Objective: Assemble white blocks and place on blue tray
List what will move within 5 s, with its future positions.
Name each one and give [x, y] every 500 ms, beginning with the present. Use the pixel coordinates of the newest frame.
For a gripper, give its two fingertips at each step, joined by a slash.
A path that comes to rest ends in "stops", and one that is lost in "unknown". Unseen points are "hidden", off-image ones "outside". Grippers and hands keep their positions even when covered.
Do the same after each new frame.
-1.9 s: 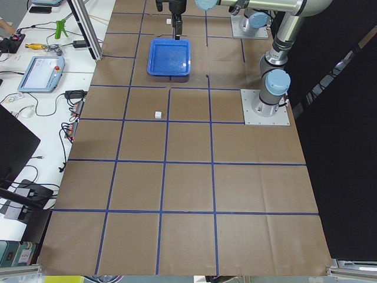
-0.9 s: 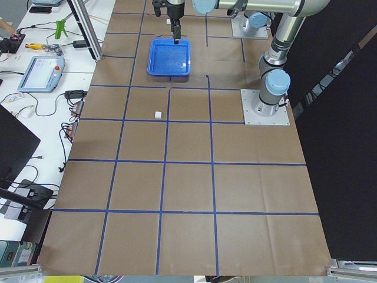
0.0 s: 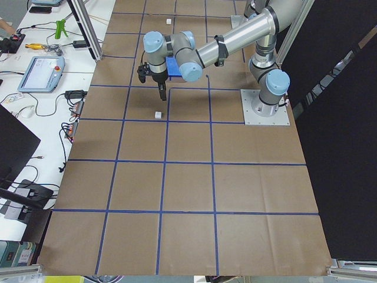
white block: [158, 115] [158, 115] [158, 115] [158, 115] [157, 100] [157, 84] [163, 74] [170, 65] [173, 59] stops
robot's left gripper: [164, 100]/[163, 87] [162, 118]/[162, 106] [159, 121]/[159, 109] [158, 118]/[159, 113] [155, 110]/[156, 105] [154, 82]/[159, 80] [164, 62]/[169, 62] [171, 59]/[176, 60] [171, 61]/[176, 61] [169, 61]/[178, 63] [166, 55]/[179, 57]
robot's right gripper: outside outside outside outside [177, 4]/[165, 3] [179, 16]/[167, 15] [178, 18]/[166, 17] [177, 20]/[166, 20] [178, 21]/[167, 21] [177, 22]/[168, 22] [174, 23]/[170, 23]

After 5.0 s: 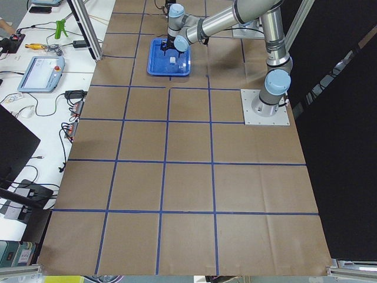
white block: hidden hidden hidden hidden [165, 36] [166, 47] [168, 52] [170, 54] stops
robot's left gripper: [166, 55]/[179, 57] [165, 42]/[179, 43] [173, 29]/[188, 29] [174, 26]/[190, 24] [170, 33]/[184, 28] [169, 37]/[181, 30] [170, 38]/[179, 30] [173, 39]/[177, 29] [177, 38]/[177, 27] [178, 40]/[178, 29] [179, 41]/[178, 30]
robot's right gripper: [174, 23]/[170, 23] [173, 20]/[169, 20] [170, 18]/[166, 17] [169, 25]/[164, 25] [168, 38]/[163, 37] [169, 50]/[164, 49] [172, 55]/[167, 54] [174, 57]/[169, 56] stops

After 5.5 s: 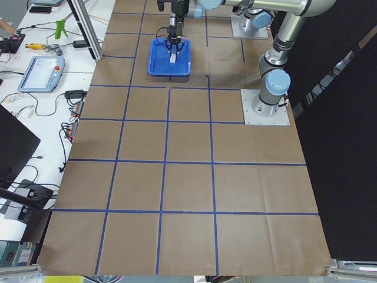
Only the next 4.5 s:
robot's right gripper: [177, 58]/[172, 58] [177, 58]/[172, 58] [177, 58]/[172, 58] [178, 59]/[171, 58] [179, 58]/[170, 57] [178, 50]/[165, 48] [176, 31]/[166, 28] [176, 11]/[171, 6] outside outside

